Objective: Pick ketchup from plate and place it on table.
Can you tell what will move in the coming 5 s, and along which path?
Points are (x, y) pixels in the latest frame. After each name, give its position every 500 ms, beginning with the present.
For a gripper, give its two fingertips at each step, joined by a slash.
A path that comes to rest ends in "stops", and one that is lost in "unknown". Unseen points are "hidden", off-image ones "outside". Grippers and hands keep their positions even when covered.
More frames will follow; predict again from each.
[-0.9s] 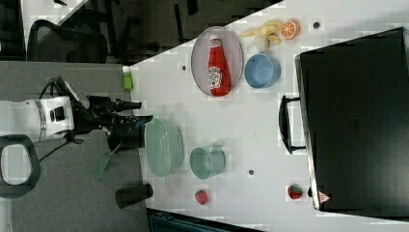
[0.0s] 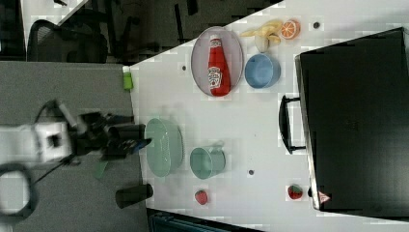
red ketchup bottle: (219, 68) (219, 68) (219, 68) (219, 68) (219, 68) (219, 68) (217, 64) (192, 66) (160, 70) (189, 101) (217, 132)
black robot gripper: (134, 119)/(151, 141) (164, 108)/(181, 123) (193, 97)/(211, 106) (204, 87)/(222, 93) (208, 78)/(226, 82) (212, 69)/(230, 72) (211, 66)/(228, 67) (187, 69)/(205, 71) (155, 74)/(176, 76) (184, 106)/(203, 108) (212, 138)/(231, 140)

